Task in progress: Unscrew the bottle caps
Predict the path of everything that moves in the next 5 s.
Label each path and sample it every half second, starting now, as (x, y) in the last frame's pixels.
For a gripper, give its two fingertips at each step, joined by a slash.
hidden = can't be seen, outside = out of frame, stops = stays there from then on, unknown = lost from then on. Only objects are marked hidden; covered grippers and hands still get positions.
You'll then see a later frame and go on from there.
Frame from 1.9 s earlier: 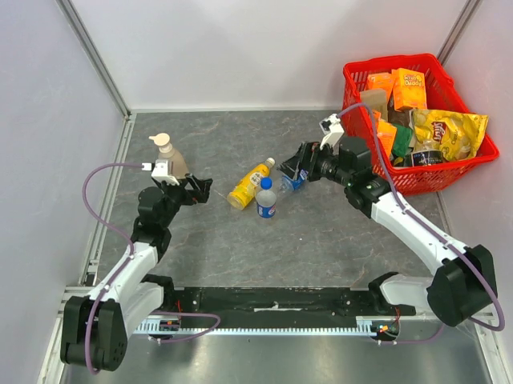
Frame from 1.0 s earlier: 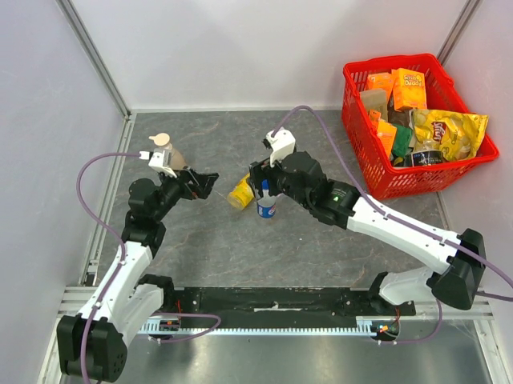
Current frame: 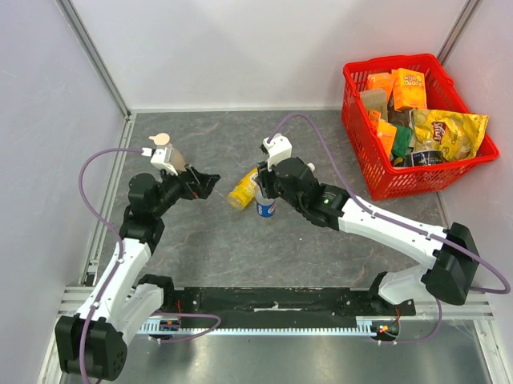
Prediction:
clear Pepsi bottle with blue cap: (266, 198) (262, 199) (258, 192) (241, 191) (233, 190) (232, 190) (231, 191) (237, 195) (240, 207) (239, 211) (236, 212)
robot's left gripper: (198, 173)/(218, 175) (200, 158)/(219, 165) (214, 165)/(227, 182) (221, 173)/(230, 193) (230, 186)/(235, 205) (237, 200)/(239, 212) (237, 201)/(239, 209) (240, 205)/(244, 213) (237, 217)/(244, 224) (229, 216)/(237, 225) (228, 216)/(236, 225)
robot's right gripper: (258, 178)/(266, 174) (256, 178)/(264, 174) (258, 162)/(265, 159) (244, 162)/(247, 157) (242, 159)/(244, 154) (241, 158)/(244, 153) (241, 160)/(249, 145) (264, 146)/(277, 134) (275, 169)/(287, 165) (273, 179)/(280, 179) (269, 185)/(275, 186)

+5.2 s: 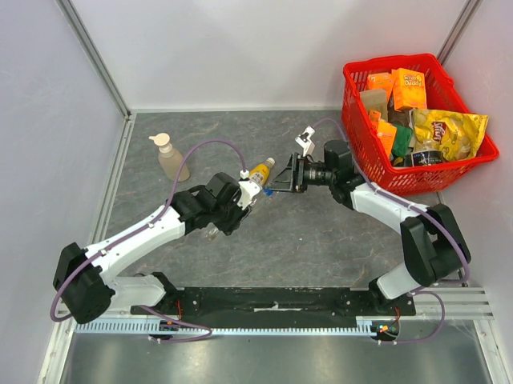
clear Pepsi bottle with blue cap: (236, 214) (236, 214) (235, 214) (234, 214) (234, 214) (234, 215) (242, 222) (251, 233) (257, 242) (260, 235) (253, 220)
robot's left gripper: (229, 217)/(237, 226) (227, 216)/(236, 225) (226, 216)/(235, 225) (226, 217)/(234, 226) (225, 216)/(233, 225) (228, 217)/(236, 227) (239, 226)/(245, 236) (254, 240)/(256, 252) (261, 255)/(258, 266) (263, 246)/(262, 257) (252, 226)/(257, 237)
robot's right gripper: (267, 187)/(272, 188) (266, 190)/(270, 192) (265, 188)/(268, 190) (263, 189)/(265, 190) (262, 188)/(264, 189) (262, 188)/(264, 187) (265, 193)/(265, 189) (275, 208)/(273, 201) (283, 221)/(279, 212) (286, 227)/(277, 192) (273, 182)/(281, 159)

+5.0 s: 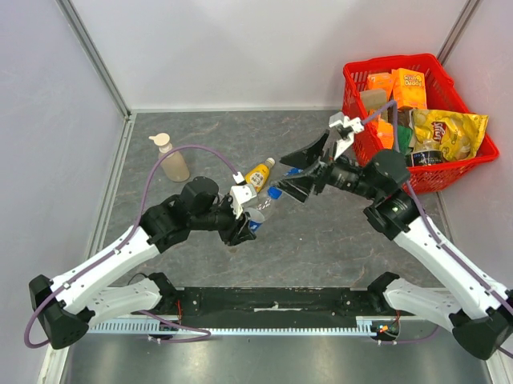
clear Pepsi bottle with blue cap: (252, 218) (245, 215) (238, 213) (237, 214) (237, 216) (236, 217) (237, 218) (240, 219) (249, 225) (255, 238) (255, 244)
robot's left gripper: (250, 225)/(256, 236) (236, 218)/(244, 227) (229, 218)/(238, 227) (229, 220)/(237, 229) (229, 220)/(237, 229) (229, 221)/(237, 229) (228, 221)/(236, 230) (233, 223)/(241, 232) (250, 231)/(255, 242) (259, 248)/(259, 260) (260, 261)/(256, 271)
robot's right gripper: (271, 179)/(280, 159) (267, 167)/(278, 161) (259, 177)/(269, 177) (260, 185)/(267, 185) (260, 188)/(266, 188) (261, 188)/(264, 188) (261, 189)/(263, 189) (262, 189)/(264, 188) (267, 193)/(267, 189) (273, 210)/(271, 204) (276, 222)/(273, 215)

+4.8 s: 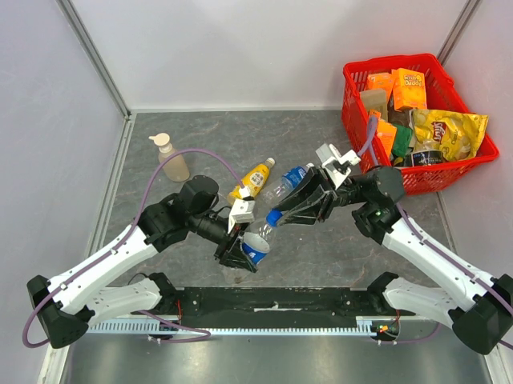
clear Pepsi bottle with blue cap: (255, 244) (255, 243) (255, 234) (245, 217) (236, 212) (234, 211) (234, 212) (234, 212) (236, 213) (240, 216) (252, 227)
robot's left gripper: (260, 257)/(257, 268) (260, 260)/(257, 270) (260, 246)/(259, 255) (245, 220)/(250, 229) (231, 213)/(237, 221) (227, 214)/(233, 221) (227, 215)/(233, 222) (228, 215)/(234, 222) (229, 215)/(235, 222) (236, 220)/(241, 227) (255, 235)/(256, 243)
robot's right gripper: (275, 219)/(272, 212) (276, 222)/(273, 214) (275, 215)/(271, 182) (263, 179)/(276, 163) (256, 174)/(271, 168) (249, 184)/(260, 182) (248, 186)/(256, 185) (251, 184)/(257, 183) (254, 184)/(257, 184) (258, 188)/(261, 186) (267, 199)/(267, 193)

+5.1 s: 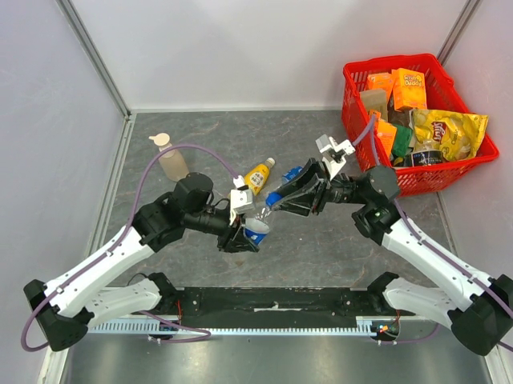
clear Pepsi bottle with blue cap: (255, 230) (257, 234) (256, 231) (250, 224) (241, 217) (238, 216) (237, 216) (237, 217) (239, 217) (247, 226) (251, 240)
robot's left gripper: (259, 240)/(259, 249) (264, 251)/(262, 260) (259, 245)/(259, 253) (247, 230)/(251, 238) (234, 219)/(240, 226) (230, 221)/(236, 227) (230, 221)/(236, 227) (230, 221)/(236, 227) (232, 222)/(238, 229) (248, 234)/(251, 241) (258, 258)/(256, 266)
robot's right gripper: (271, 203)/(269, 196) (277, 213)/(275, 205) (289, 217)/(284, 181) (271, 178)/(283, 161) (262, 177)/(277, 171) (259, 183)/(269, 181) (259, 186)/(265, 185) (260, 187)/(263, 186) (261, 188)/(263, 187) (267, 194)/(267, 190) (271, 214)/(269, 208)

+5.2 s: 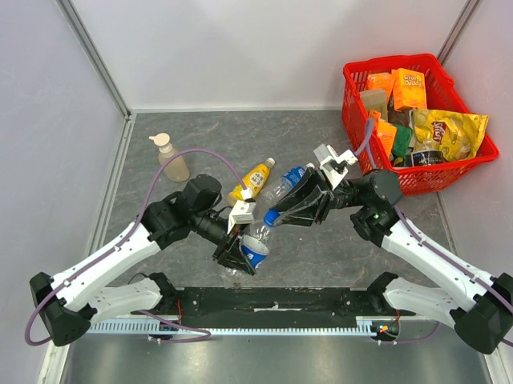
clear Pepsi bottle with blue cap: (252, 246) (252, 246) (251, 232) (244, 218) (237, 212) (235, 211) (235, 212) (239, 214) (245, 223) (250, 232) (253, 240)
robot's left gripper: (258, 264)/(255, 271) (260, 265)/(256, 273) (261, 247)/(261, 255) (243, 223)/(247, 230) (230, 215)/(235, 222) (228, 215)/(234, 222) (228, 216)/(234, 222) (233, 219)/(238, 226) (244, 227)/(248, 234) (257, 245)/(257, 254) (260, 251)/(258, 260)
robot's right gripper: (272, 219)/(269, 212) (272, 224)/(266, 209) (272, 214)/(270, 182) (262, 182)/(277, 168) (260, 176)/(277, 170) (252, 181)/(262, 179) (251, 184)/(255, 183) (254, 186)/(257, 185) (257, 193)/(259, 188) (264, 211)/(261, 203) (266, 218)/(263, 210)

